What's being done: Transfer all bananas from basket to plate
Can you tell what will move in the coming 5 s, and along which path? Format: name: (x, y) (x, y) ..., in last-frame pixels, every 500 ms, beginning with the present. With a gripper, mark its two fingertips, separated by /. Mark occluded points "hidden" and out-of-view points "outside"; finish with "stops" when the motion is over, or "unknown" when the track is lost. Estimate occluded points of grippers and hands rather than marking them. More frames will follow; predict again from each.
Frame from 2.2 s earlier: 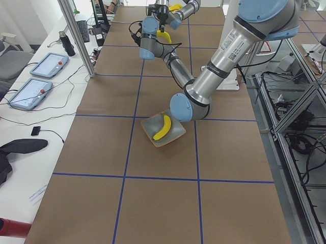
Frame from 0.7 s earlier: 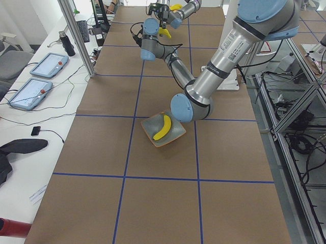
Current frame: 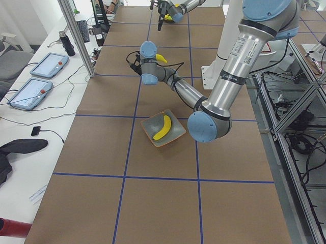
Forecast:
bright yellow banana: (157, 58) (156, 84) (154, 110) (156, 120) (160, 124) (164, 128) stops
robot's left gripper: (148, 66)/(144, 62) (150, 95)/(146, 91) (154, 116)/(149, 114) (158, 126)/(152, 124) (162, 132)/(156, 130) (165, 133)/(160, 132) (171, 132)/(165, 131) (176, 133)/(165, 131) (174, 126)/(160, 123) (161, 109)/(149, 101) (153, 108)/(147, 95)
robot's right gripper: (161, 24)/(159, 30) (156, 26)/(156, 30) (155, 27)/(155, 30) (155, 28)/(155, 31) (155, 28)/(155, 31) (155, 28)/(155, 31) (155, 28)/(156, 31) (155, 28)/(156, 30) (156, 27)/(156, 29) (153, 23)/(153, 25) (148, 15)/(149, 14)

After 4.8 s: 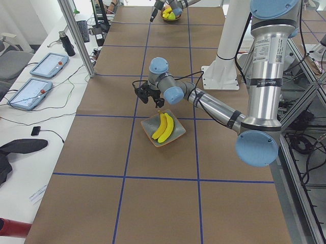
robot's left gripper: (155, 107)/(147, 95) (152, 111)/(148, 98) (152, 119)/(151, 106) (153, 126)/(155, 112) (154, 124)/(155, 110) stops
robot's right gripper: (150, 19)/(150, 20) (149, 10)/(148, 9) (156, 6)/(155, 3) (163, 6)/(162, 1) (167, 8)/(166, 3) (169, 11)/(168, 6) (171, 11)/(169, 7) stops

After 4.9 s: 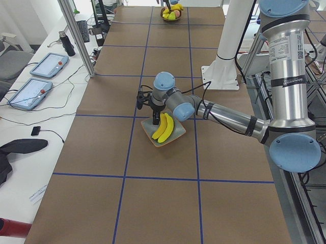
long yellow banana: (174, 7) (170, 4) (165, 2) (161, 5) (157, 7) (156, 12) (157, 19) (158, 26) (157, 33) (159, 38) (162, 42)
robot's left gripper: (154, 123)/(155, 108) (154, 122)/(155, 107) (154, 121)/(154, 106) (152, 119)/(151, 104) (145, 111)/(143, 97) (141, 95)/(139, 81) (148, 79)/(147, 65) (157, 66)/(158, 53) (159, 63)/(160, 50) (161, 61)/(162, 48) (163, 58)/(163, 45)
robot's right gripper: (171, 11)/(170, 9) (170, 8)/(168, 6) (167, 3)/(166, 1) (159, 5)/(159, 4) (154, 4)/(155, 4) (155, 14)/(156, 15) (155, 21)/(155, 22) (155, 26)/(155, 26) (154, 33)/(154, 33) (155, 35)/(156, 36) (159, 41)/(160, 42)

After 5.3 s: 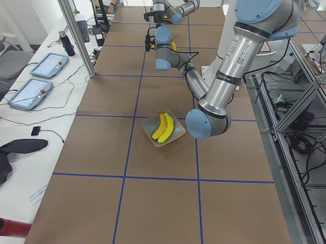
long yellow banana: (164, 45) (166, 45) (167, 45) (169, 45) (169, 45) (169, 45) (166, 48) (162, 55) (158, 63) (155, 71) (155, 81)
robot's left gripper: (165, 55)/(166, 41) (170, 52)/(172, 38) (172, 51)/(174, 38) (175, 50)/(177, 36) (176, 49)/(178, 35) (177, 48)/(179, 36) (178, 46)/(179, 38) (179, 45)/(180, 38) (176, 46)/(177, 40) (167, 64)/(167, 58) (165, 74)/(164, 69)
robot's right gripper: (161, 42)/(162, 43) (164, 42)/(165, 43) (166, 41)/(166, 42) (166, 40)/(166, 42) (166, 39)/(166, 41) (166, 39)/(166, 41) (166, 39)/(166, 41) (165, 35)/(165, 40) (165, 33)/(165, 38) (161, 30)/(161, 34) (155, 29)/(156, 33)

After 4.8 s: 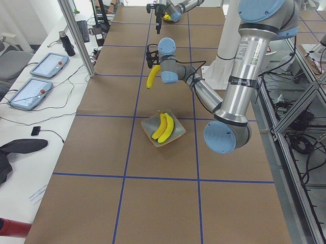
long yellow banana: (153, 75) (157, 87) (162, 98) (164, 107) (166, 116) (168, 125) (169, 126) (171, 128) (173, 129) stops
robot's left gripper: (165, 69)/(164, 63) (168, 80)/(166, 75) (171, 94)/(169, 90) (173, 109)/(171, 106) (175, 117)/(172, 114) (176, 120)/(173, 117) (178, 121)/(175, 118) (180, 121)/(178, 118) (182, 123)/(179, 120) (184, 123)/(178, 116) (180, 113)/(175, 106)

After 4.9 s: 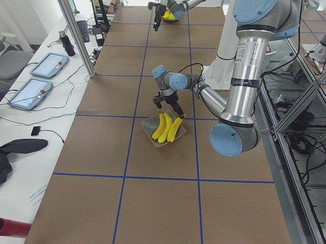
robot's left gripper: (181, 116)/(176, 109) (175, 104)/(170, 96) (167, 89)/(163, 80) (166, 81)/(163, 72) (158, 82)/(157, 72) (150, 87)/(152, 77) stops
robot's right gripper: (155, 28)/(156, 31) (156, 27)/(158, 30) (156, 24)/(159, 26) (160, 17)/(162, 16) (164, 11)/(164, 8) (169, 9)/(169, 5) (175, 10)/(173, 5) (178, 10)/(174, 6) (180, 8)/(176, 3) stops

